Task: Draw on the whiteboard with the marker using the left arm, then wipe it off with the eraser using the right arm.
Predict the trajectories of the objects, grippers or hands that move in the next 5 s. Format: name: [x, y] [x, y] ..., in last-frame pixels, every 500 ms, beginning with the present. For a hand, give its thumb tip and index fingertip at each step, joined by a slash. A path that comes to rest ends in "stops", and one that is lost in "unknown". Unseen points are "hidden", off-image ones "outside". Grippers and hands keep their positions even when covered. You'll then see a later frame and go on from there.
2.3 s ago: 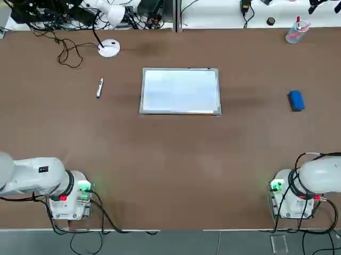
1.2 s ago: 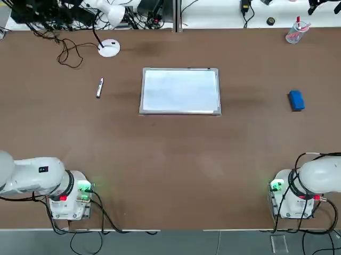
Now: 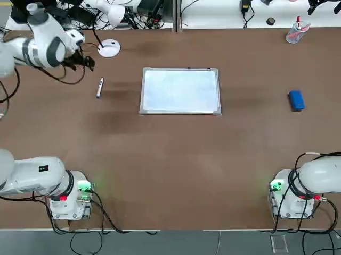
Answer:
white marker pen: [100, 88] [100, 88] [100, 88] [100, 88] [100, 88] [100, 88] [100, 88] [100, 88] [100, 88] [112, 81] [125, 74]
left robot hand: [75, 69]/[92, 70] [84, 78]/[99, 79] [88, 83]/[100, 83] [90, 85]/[101, 86] [93, 88]/[102, 89] [96, 90]/[102, 91] [97, 91]/[101, 92] [97, 91]/[101, 92] [97, 91]/[101, 92] [110, 84]/[114, 86] [122, 78]/[127, 79]

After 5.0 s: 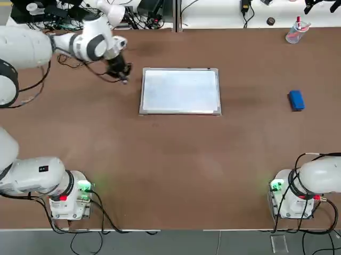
white marker pen: [125, 74] [145, 70] [166, 66] [178, 68] [184, 73] [191, 78] [190, 79] [190, 80] [188, 78] [187, 76] [185, 75]
left robot hand: [122, 78]/[127, 79] [143, 75]/[149, 75] [163, 73]/[171, 72] [175, 74]/[184, 73] [182, 79]/[190, 77] [189, 83]/[196, 81] [188, 84]/[196, 82] [188, 84]/[195, 82] [186, 83]/[194, 80] [185, 81]/[193, 78] [183, 81]/[191, 79]

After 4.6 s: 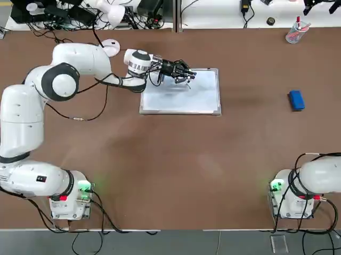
white marker pen: [187, 75] [184, 75] [183, 75] [180, 73] [179, 67] [175, 60] [163, 58] [142, 60] [120, 62] [106, 67] [98, 76]
left robot hand: [185, 81]/[192, 78] [182, 81]/[190, 79] [181, 81]/[188, 79] [178, 79]/[186, 76] [177, 73]/[185, 70] [172, 66]/[181, 65] [160, 64]/[168, 64] [138, 64]/[145, 65] [117, 65]/[123, 66] [103, 70]/[108, 72] [95, 79]/[99, 80]
right robot hand: [331, 13]/[305, 14] [330, 13]/[305, 14] [330, 13]/[305, 14] [330, 13]/[305, 15] [330, 14]/[304, 15] [329, 15]/[304, 16] [331, 19]/[308, 20] [335, 27]/[316, 27] [339, 35]/[325, 34] [340, 45]/[329, 43] [340, 55]/[329, 53]

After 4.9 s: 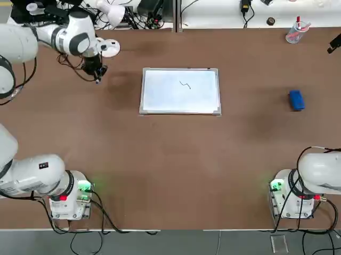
white marker pen: [99, 74] [95, 85] [94, 87] [94, 90] stops
left robot hand: [95, 77]/[100, 78] [92, 88]/[96, 89] [91, 90]/[98, 91] [90, 92]/[101, 94] [88, 92]/[102, 94] [85, 81]/[102, 83] [78, 54]/[96, 55] [67, 30]/[88, 29] outside outside outside
right robot hand: [340, 53]/[329, 52] [340, 61]/[327, 57] [334, 70]/[319, 66] [327, 79]/[311, 75] [322, 86]/[305, 83] [319, 90]/[302, 88] [316, 92]/[300, 90] [312, 94]/[297, 92] [309, 96]/[294, 94] [307, 97]/[293, 96] [305, 98]/[291, 97]

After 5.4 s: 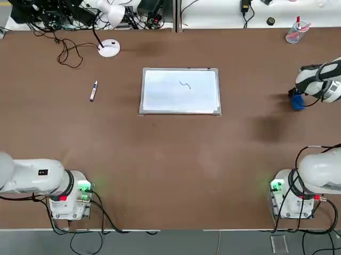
blue eraser: [296, 100] [297, 100] [297, 100] [297, 100] [295, 100] [284, 94] [265, 86] [245, 81] [226, 80] [210, 82] [204, 85]
right robot hand: [303, 97]/[290, 96] [303, 97]/[290, 97] [303, 98]/[291, 97] [303, 98]/[291, 98] [301, 97]/[288, 96] [290, 91]/[278, 91] [271, 82]/[260, 81] [251, 77]/[239, 76] [231, 76]/[220, 74] [216, 79]/[205, 75] [210, 82]/[199, 78]

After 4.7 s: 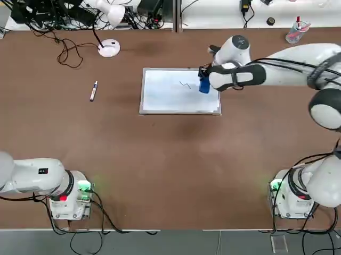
blue eraser: [205, 84] [203, 86] [201, 88] [200, 89] [195, 89] [186, 89] [180, 88] [174, 89] [172, 89] [183, 83] [195, 74]
right robot hand: [211, 81]/[200, 77] [209, 83]/[198, 79] [207, 85]/[196, 81] [206, 87]/[194, 83] [201, 86]/[190, 82] [192, 87]/[182, 82] [186, 86]/[176, 82] [180, 87]/[170, 83] [178, 87]/[168, 83] [189, 81]/[178, 76] [201, 72]/[190, 68]

